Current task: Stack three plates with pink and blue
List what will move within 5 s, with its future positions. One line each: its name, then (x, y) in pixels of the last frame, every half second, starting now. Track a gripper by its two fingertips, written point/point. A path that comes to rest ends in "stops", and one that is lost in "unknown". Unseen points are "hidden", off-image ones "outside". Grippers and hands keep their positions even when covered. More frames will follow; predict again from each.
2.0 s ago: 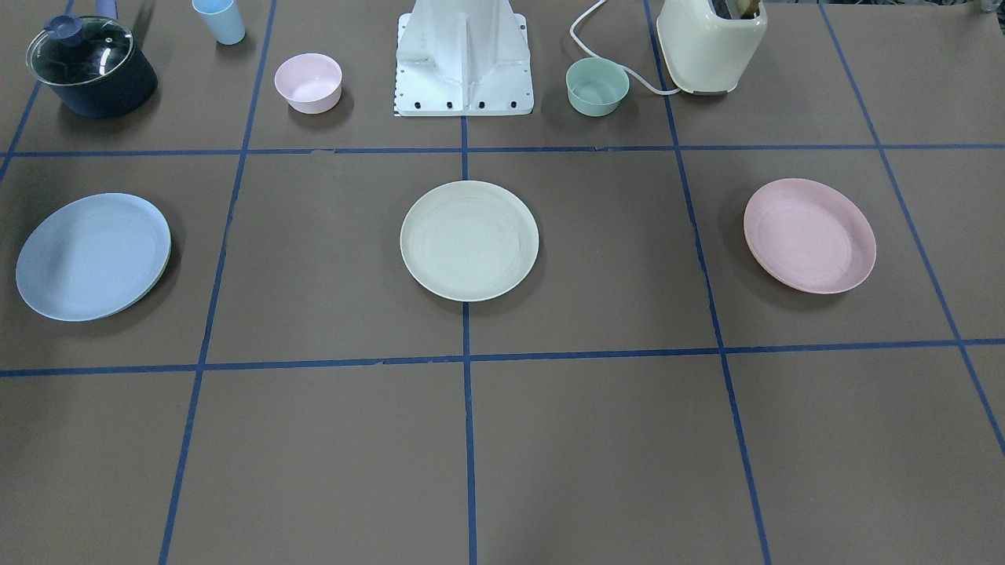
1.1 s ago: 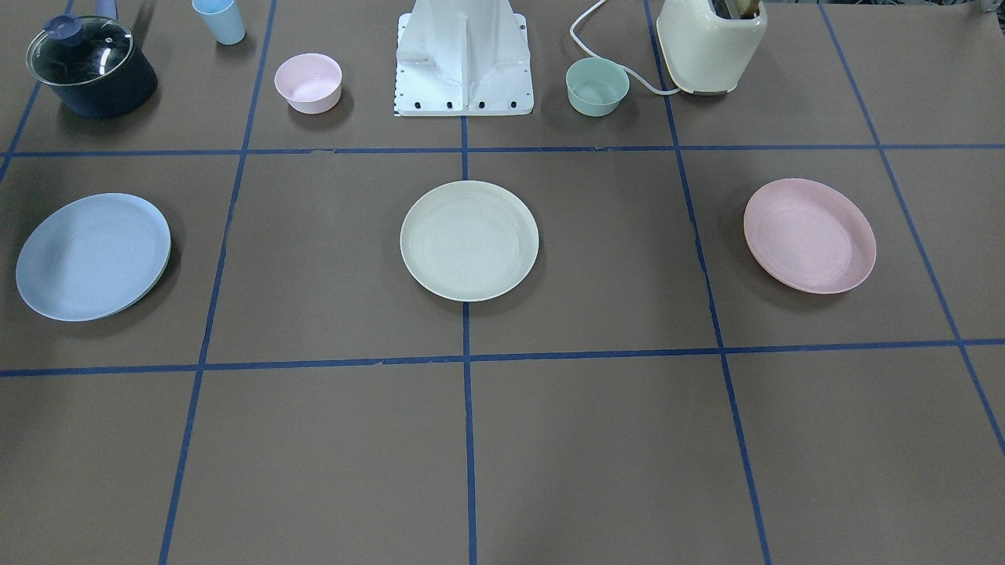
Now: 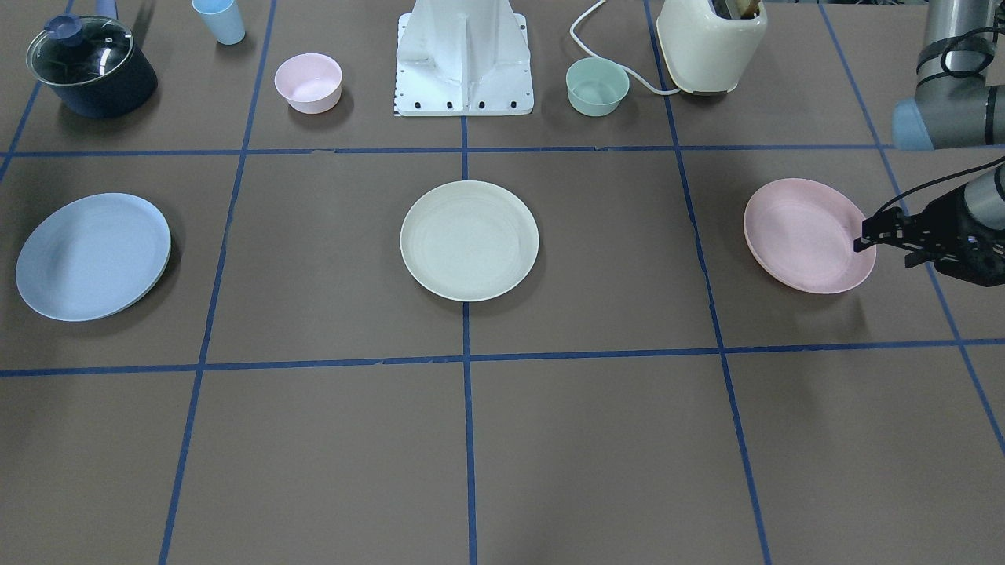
pink plate: (809, 235) (809, 235) (795, 237) (762, 236) (646, 223) (530, 210) (487, 229) (476, 235) stops
robot's left gripper: (906, 262)/(858, 247) (888, 261)/(842, 247) (862, 256)/(846, 251) (835, 245)/(829, 243) (756, 217)/(753, 216) (597, 205)/(594, 205) (554, 220)/(544, 218) (573, 209)/(531, 200) (620, 212)/(573, 201) (627, 211)/(580, 199) (629, 209)/(582, 196)
robot's right gripper: outside outside outside outside outside outside outside outside (23, 284)/outside (50, 274)/outside (56, 277)/(18, 294)

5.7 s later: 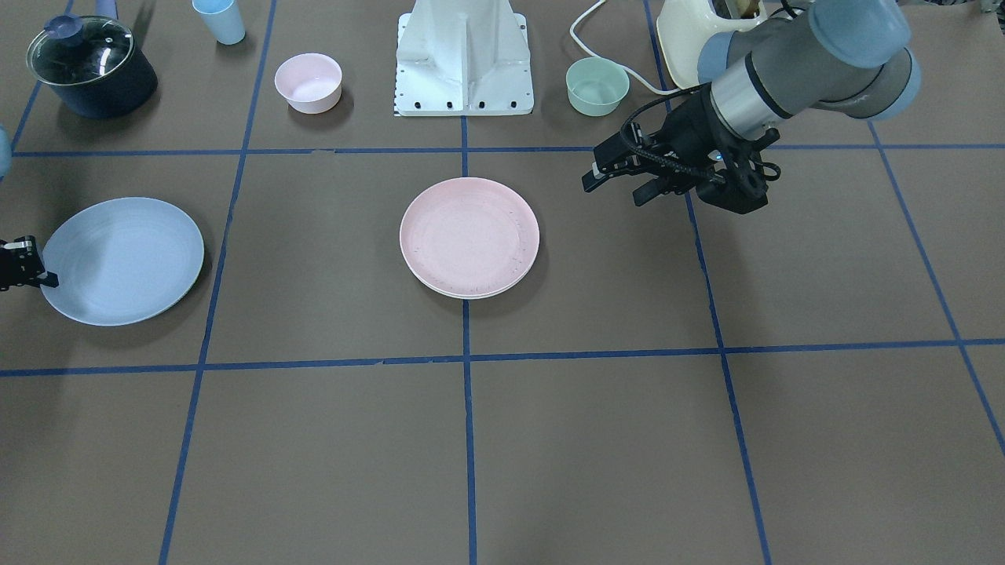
light blue plate: (123, 261) (255, 240) (388, 220) (462, 214) (465, 225) (468, 234) stops
robot's left gripper: (633, 200)/(587, 187) (650, 195)/(604, 180) (667, 203)/(621, 190) (672, 206)/(627, 194) (671, 205)/(626, 193) (703, 220)/(657, 207) (827, 250)/(774, 230) (982, 283)/(917, 261) outside/(975, 268) outside/(986, 265) outside/(996, 261)
robot's right gripper: (64, 280)/(60, 282) (143, 243)/(140, 244) (340, 223)/(337, 224) (406, 208)/(403, 208) (416, 212)/(389, 216) (357, 233)/(309, 238) (206, 277)/(149, 286) (50, 294)/outside outside outside outside

